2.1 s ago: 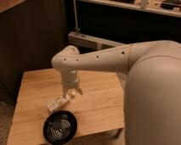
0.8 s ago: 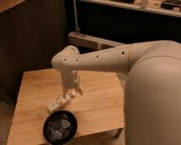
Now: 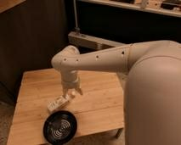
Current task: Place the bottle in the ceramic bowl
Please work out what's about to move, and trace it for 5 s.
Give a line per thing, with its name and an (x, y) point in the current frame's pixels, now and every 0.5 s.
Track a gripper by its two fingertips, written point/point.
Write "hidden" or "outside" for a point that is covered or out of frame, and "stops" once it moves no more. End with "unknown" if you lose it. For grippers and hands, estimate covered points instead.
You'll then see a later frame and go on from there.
robot's right gripper: (64, 95)/(82, 93) (64, 94)/(82, 93) (66, 92)/(83, 94) (65, 93)/(82, 93) (66, 92)/(84, 92) (65, 97)/(80, 89) (67, 98)/(77, 87) (64, 95)/(72, 82) (65, 94)/(69, 79) (67, 94)/(65, 79) (71, 93)/(62, 80)

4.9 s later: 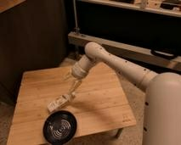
robot's right gripper: (71, 93)/(62, 80) (67, 97)/(58, 84) (63, 103)/(55, 91) (71, 101)/(62, 88) (71, 102)/(62, 91) (71, 102)/(62, 91) (67, 98)/(56, 88) (67, 98)/(55, 90) (71, 102)/(58, 95) (70, 104)/(58, 96) (66, 102)/(54, 95)

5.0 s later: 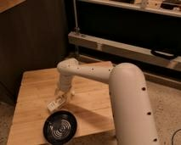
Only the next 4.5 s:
small clear bottle with white label: (60, 102) (58, 101) (57, 100) (55, 98) (55, 95) (55, 105) (57, 110) (59, 115) (58, 119) (57, 121)
robot's right gripper: (66, 102)/(54, 95) (66, 103)/(54, 96) (61, 101)/(56, 99) (58, 93)/(57, 93) (57, 88)/(56, 88) (56, 98)/(55, 98) (60, 103)/(56, 102) (68, 109)/(52, 105) (72, 110)/(51, 104) (72, 110)/(51, 104)

